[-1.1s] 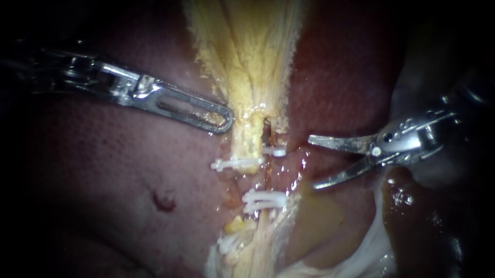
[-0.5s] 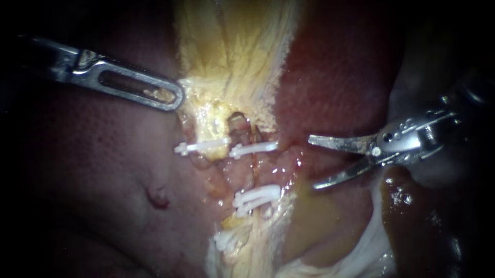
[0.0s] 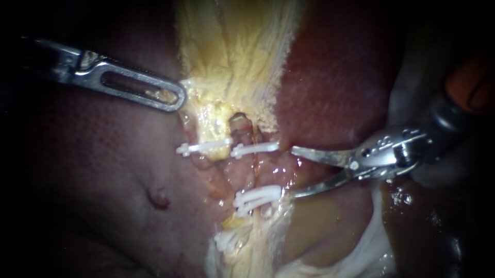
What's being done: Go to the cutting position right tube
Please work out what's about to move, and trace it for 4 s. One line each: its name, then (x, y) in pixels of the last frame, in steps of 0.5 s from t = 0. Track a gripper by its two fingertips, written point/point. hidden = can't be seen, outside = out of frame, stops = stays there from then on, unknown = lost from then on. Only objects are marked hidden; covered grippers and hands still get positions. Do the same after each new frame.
thin reddish tube with white clips: (256, 170) (257, 170) (258, 171) (251, 171) (245, 171) (242, 172) (241, 175) (244, 178) (251, 181)
right gripper: (292, 150)/(292, 196) (275, 157)/(270, 197) (258, 164)/(247, 198) (233, 166)/(232, 201) (209, 169)/(217, 204) (200, 172)/(209, 207) (195, 176)/(205, 211) (195, 181)/(206, 216) (200, 185)/(212, 222)

